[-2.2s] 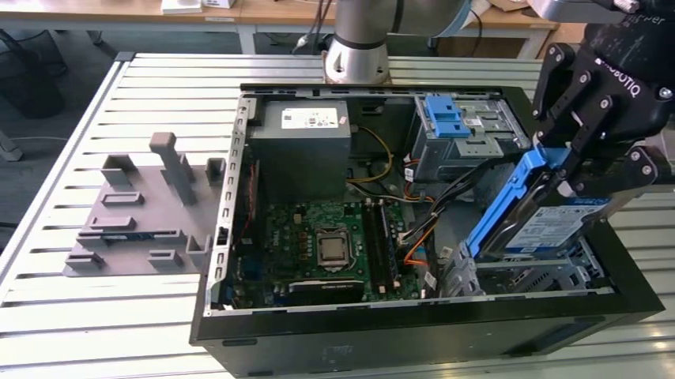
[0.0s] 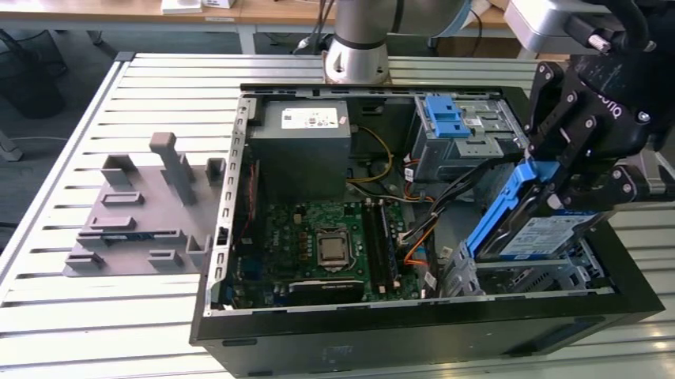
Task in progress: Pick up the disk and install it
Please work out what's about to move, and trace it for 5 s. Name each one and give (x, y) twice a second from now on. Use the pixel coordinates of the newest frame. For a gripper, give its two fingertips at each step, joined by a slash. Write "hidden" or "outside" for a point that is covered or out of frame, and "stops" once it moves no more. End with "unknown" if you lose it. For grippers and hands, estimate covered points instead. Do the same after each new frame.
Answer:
hard disk in blue caddy: (537, 221) (536, 222) (535, 224) (534, 225) (533, 227) (531, 228) (530, 230) (530, 231) stops
gripper: (525, 186)/(537, 210) (524, 188)/(536, 212) (523, 189)/(534, 213) (522, 191)/(533, 215) (521, 192)/(532, 216) (520, 194)/(531, 218) (519, 195)/(530, 219) (518, 197)/(529, 221) (517, 198)/(527, 222) stops

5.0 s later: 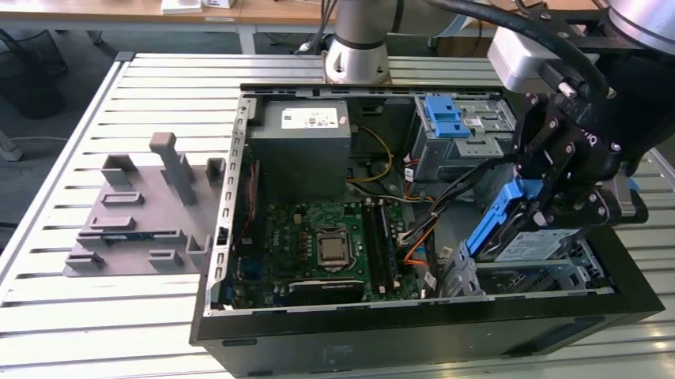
hard disk in blue caddy: (527, 235) (526, 236) (525, 237) (524, 238) (523, 239) (521, 241) (521, 242) (520, 243) (520, 243) (519, 245) (503, 263)
gripper: (515, 202)/(525, 226) (513, 203)/(524, 227) (512, 205)/(523, 229) (511, 207)/(522, 230) (510, 208)/(521, 232) (509, 210)/(519, 233) (509, 211)/(518, 235) stops

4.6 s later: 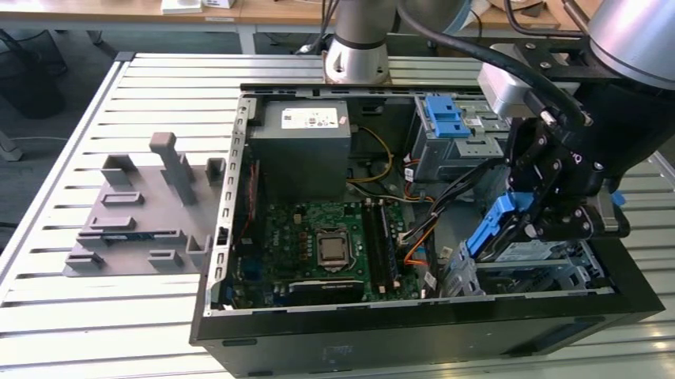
hard disk in blue caddy: (519, 245) (499, 267) (491, 276) stops
gripper: (507, 213)/(517, 236) (506, 208)/(520, 240) (504, 209)/(519, 244) (503, 218)/(513, 241) (504, 226)/(509, 236) (505, 233)/(505, 234) (503, 236)/(503, 236) (502, 236)/(503, 236) (502, 236)/(503, 236) (504, 236)/(504, 236) (512, 236)/(513, 236)

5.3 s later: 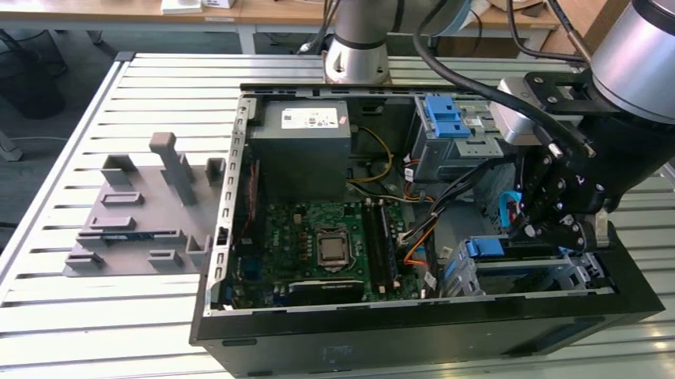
gripper: (517, 235)/(517, 236) (523, 235)/(523, 236) (533, 235)/(534, 235) (540, 235)/(541, 235) (542, 233)/(542, 234) (545, 230)/(545, 230) (548, 227)/(548, 227) (548, 224)/(549, 225) (548, 221)/(548, 221) (548, 218)/(548, 219) (547, 215)/(547, 215)

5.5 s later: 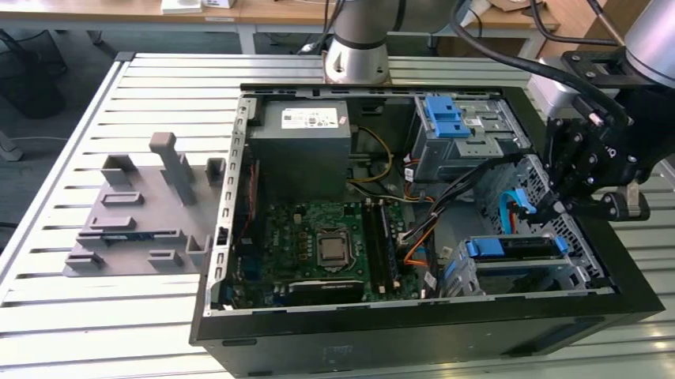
gripper: (546, 214)/(546, 214) (545, 214)/(545, 215) (545, 214)/(545, 215) (543, 212)/(546, 218) (542, 212)/(545, 218) (539, 210)/(545, 222) (538, 212)/(544, 223) (537, 213)/(543, 225) (539, 217)/(541, 222) (540, 222)/(543, 227) (539, 223)/(541, 228)

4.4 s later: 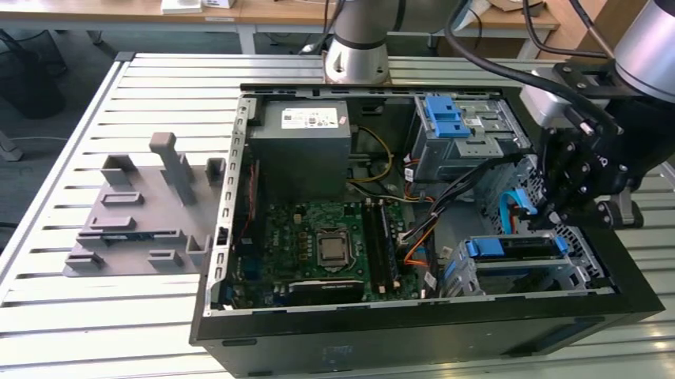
gripper: (540, 221)/(542, 225) (539, 223)/(542, 228) (538, 224)/(541, 229) (538, 226)/(541, 231) (539, 230)/(541, 234) (539, 231)/(541, 236) stops

